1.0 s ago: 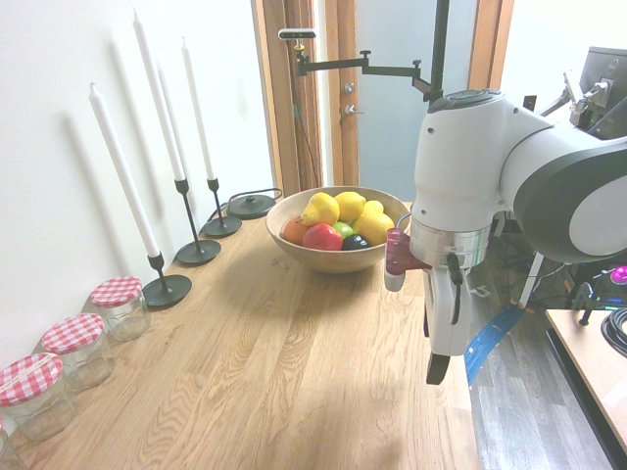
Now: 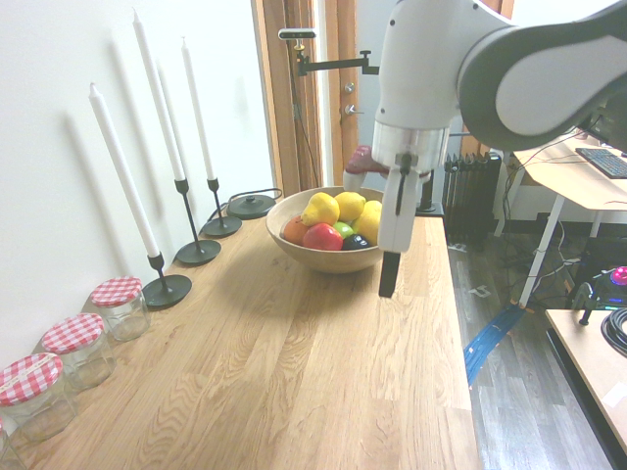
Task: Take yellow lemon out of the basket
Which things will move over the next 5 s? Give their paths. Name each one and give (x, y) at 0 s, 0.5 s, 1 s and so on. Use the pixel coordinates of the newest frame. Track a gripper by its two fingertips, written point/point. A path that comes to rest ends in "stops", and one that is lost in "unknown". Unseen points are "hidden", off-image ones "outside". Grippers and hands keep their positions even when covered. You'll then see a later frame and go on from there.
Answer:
yellow lemon: (349, 207) (349, 207) (349, 207) (349, 207) (348, 207) (348, 207) (347, 208) (348, 205) (341, 179) (310, 150) (260, 237)
gripper: (391, 259)/(386, 289) (381, 193)/(371, 211) (371, 167)/(366, 183) (366, 161)/(362, 175) (359, 188)/(355, 203) (347, 202)/(344, 217) (338, 202)/(334, 218) (345, 204)/(342, 216) (341, 187)/(338, 196) (309, 154)/(303, 164) (262, 237)/(252, 259)

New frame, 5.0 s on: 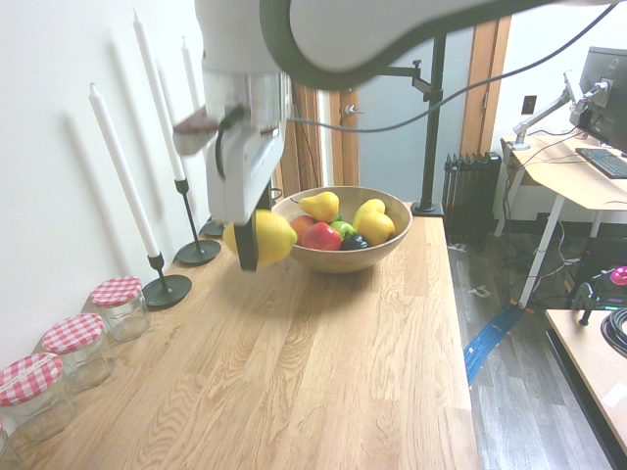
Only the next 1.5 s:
yellow lemon: (260, 237) (276, 346) (281, 361) (285, 377)
gripper: (262, 237)/(252, 259) (276, 338)/(262, 367) (284, 368)/(271, 398) (285, 373)/(272, 403)

